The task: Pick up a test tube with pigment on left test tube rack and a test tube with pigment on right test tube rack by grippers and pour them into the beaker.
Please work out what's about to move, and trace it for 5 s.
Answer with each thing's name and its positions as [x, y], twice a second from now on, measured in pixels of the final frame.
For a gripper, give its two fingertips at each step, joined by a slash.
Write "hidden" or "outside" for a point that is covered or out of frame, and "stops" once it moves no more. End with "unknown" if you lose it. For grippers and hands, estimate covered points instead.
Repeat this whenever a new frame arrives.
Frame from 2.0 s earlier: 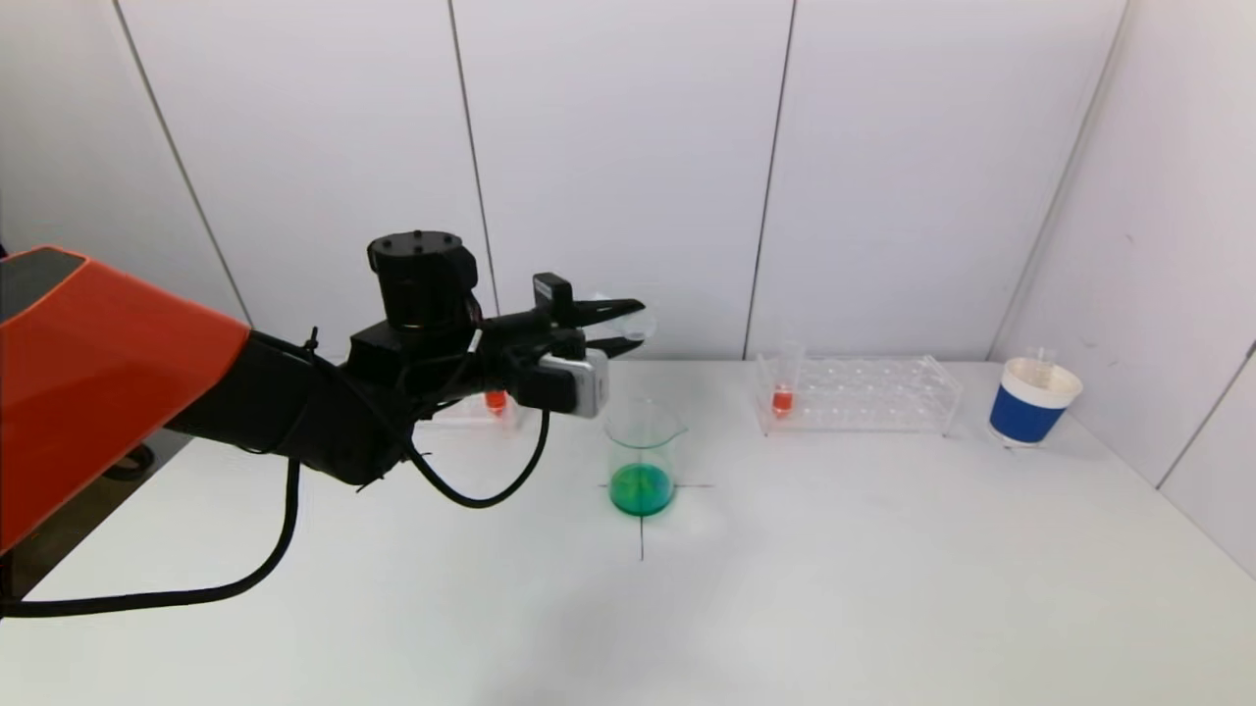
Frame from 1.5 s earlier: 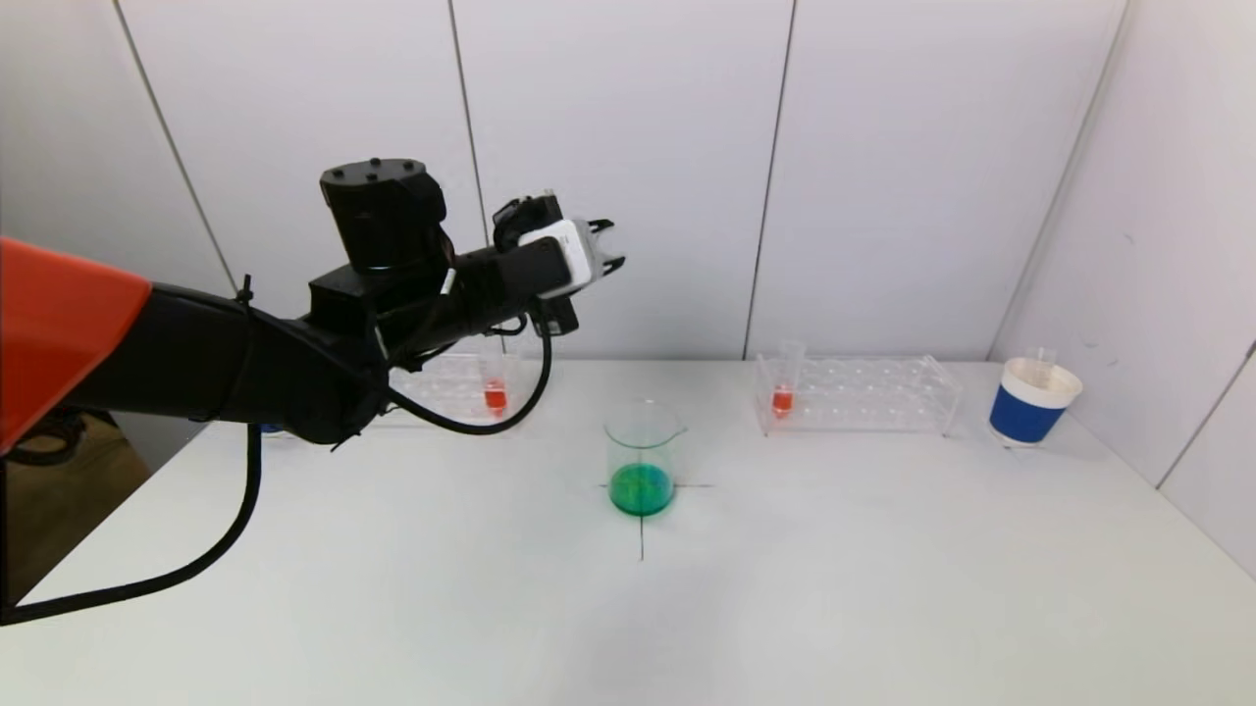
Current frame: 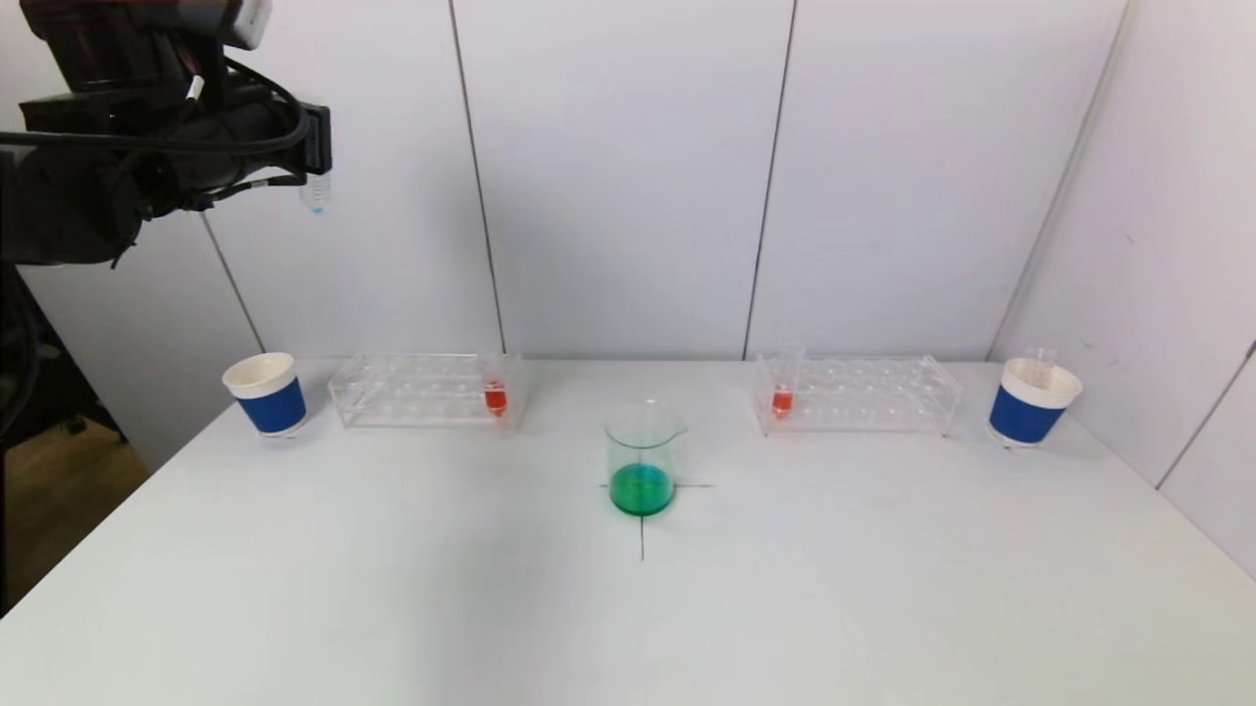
clear test tube: [308, 163] [268, 207] [228, 251] [221, 291] [235, 323] [249, 352] [255, 367] [259, 375] [259, 376] [260, 380] [261, 386]
robot's left gripper: [286, 93]/[311, 98] [215, 137]/[239, 140] [188, 200]/[211, 200] [194, 246]/[216, 245] [210, 278]/[231, 277] [222, 302]/[242, 300] [228, 317]/[248, 315] [229, 322]/[249, 320] [229, 323]/[249, 322] [229, 323]/[249, 320] [208, 328]/[271, 320]

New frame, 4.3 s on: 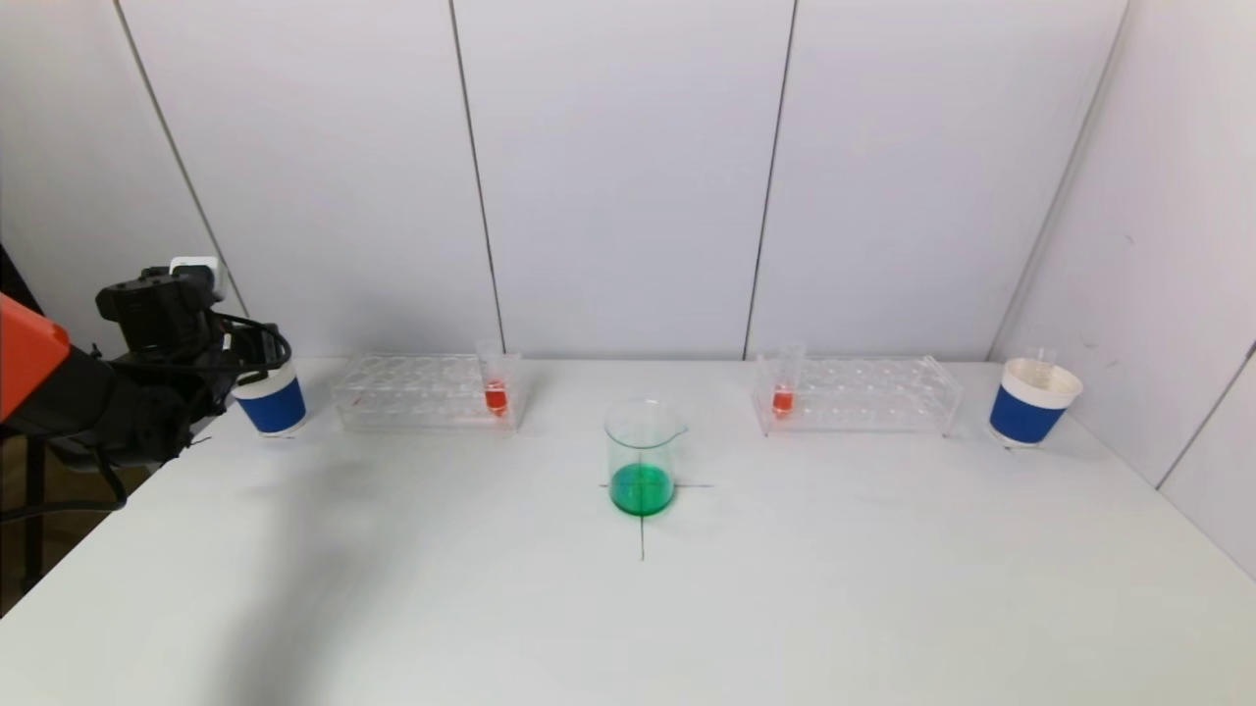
robot's left gripper: [229, 324]/[249, 322] [223, 325]/[256, 322] [197, 329]/[281, 320] [193, 325]/[281, 315] [223, 298]/[313, 291] [193, 273]/[295, 271] [47, 312]/[183, 310] outside/[56, 482] outside/[40, 664] outside outside

